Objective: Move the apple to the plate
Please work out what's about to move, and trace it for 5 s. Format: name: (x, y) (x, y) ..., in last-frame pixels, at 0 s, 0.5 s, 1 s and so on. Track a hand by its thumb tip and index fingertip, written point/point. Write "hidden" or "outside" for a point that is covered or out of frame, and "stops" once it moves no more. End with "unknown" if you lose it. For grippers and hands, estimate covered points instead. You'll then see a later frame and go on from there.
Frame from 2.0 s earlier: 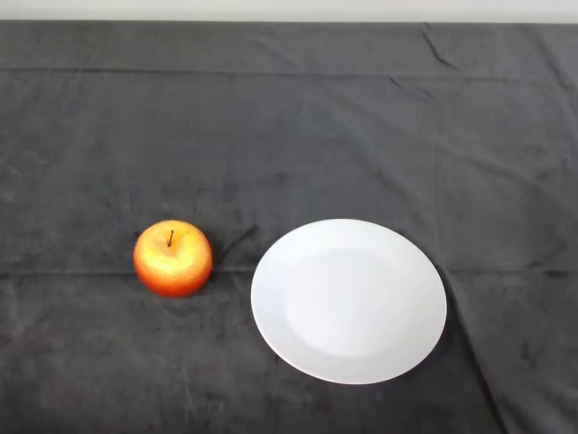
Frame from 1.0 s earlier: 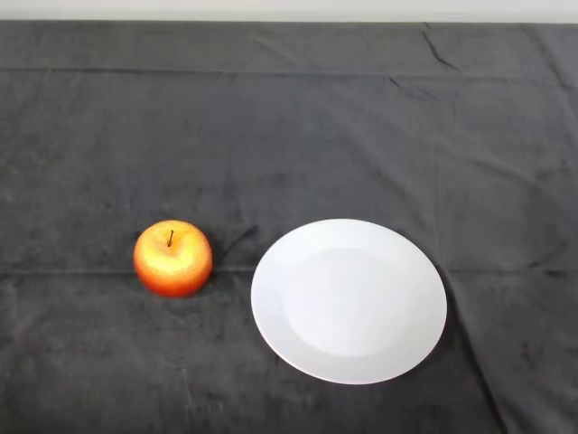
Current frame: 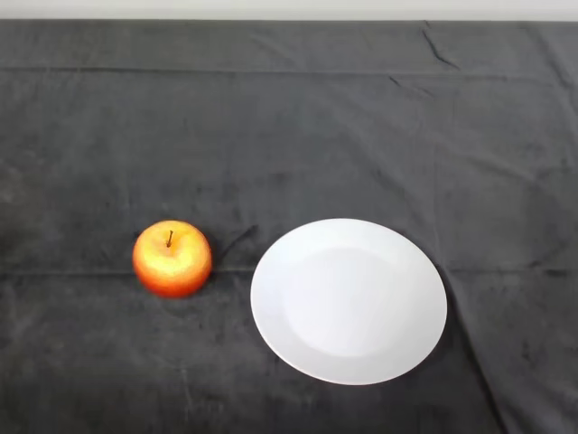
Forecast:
red and yellow apple: (172, 259) (172, 259) (172, 259) (198, 267) (218, 269) (208, 308) (212, 297) (212, 297) (212, 297) (212, 297) (213, 274)
black robot hand: outside (45, 234)/(0, 108) (111, 244)/(0, 110) (163, 256)/(35, 105) (186, 250)/(98, 91) (163, 286)/(88, 116) (147, 288)/(79, 108) (163, 371)/(144, 192) (174, 380)/(178, 200) (208, 365)/(213, 184) (226, 327)/(249, 232)

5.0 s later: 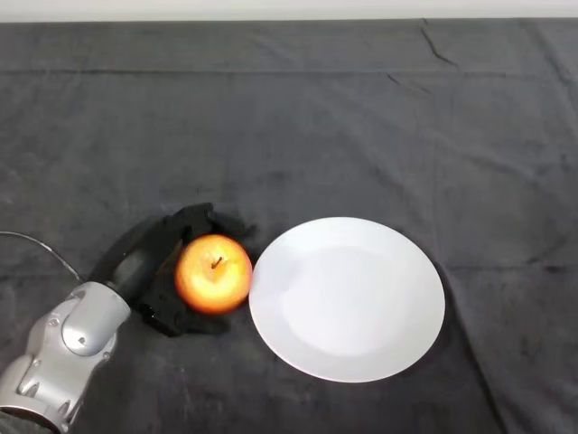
red and yellow apple: (213, 274) (208, 241) (253, 191) (295, 220) (324, 251) (329, 278) (336, 273) (322, 232) (335, 254) (350, 276) (350, 264)
black robot hand: (226, 327)/(249, 232) (226, 289)/(236, 197) (275, 241)/(274, 137) (313, 270)/(322, 166) (340, 304)/(356, 202) (342, 329)/(359, 231) (349, 324)/(363, 213) (344, 326)/(340, 158) (290, 303)/(278, 121) (219, 238)/(166, 40) (118, 204)/(0, 7)

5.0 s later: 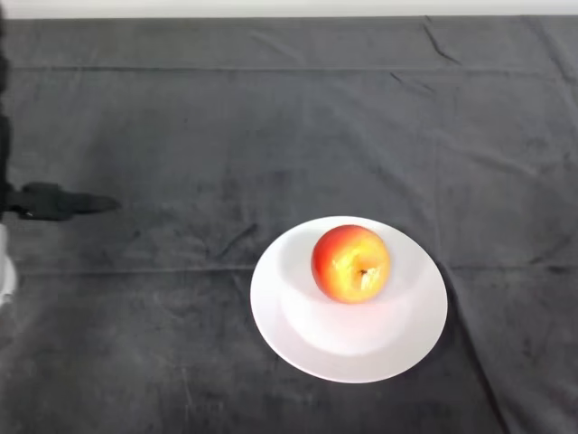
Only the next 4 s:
red and yellow apple: (350, 264) (331, 276) (319, 269) (298, 276) (312, 277) (311, 274) (300, 276) (309, 276) (303, 276)
black robot hand: (118, 204)/(0, 7) (12, 145)/(0, 0) outside outside outside outside outside outside outside

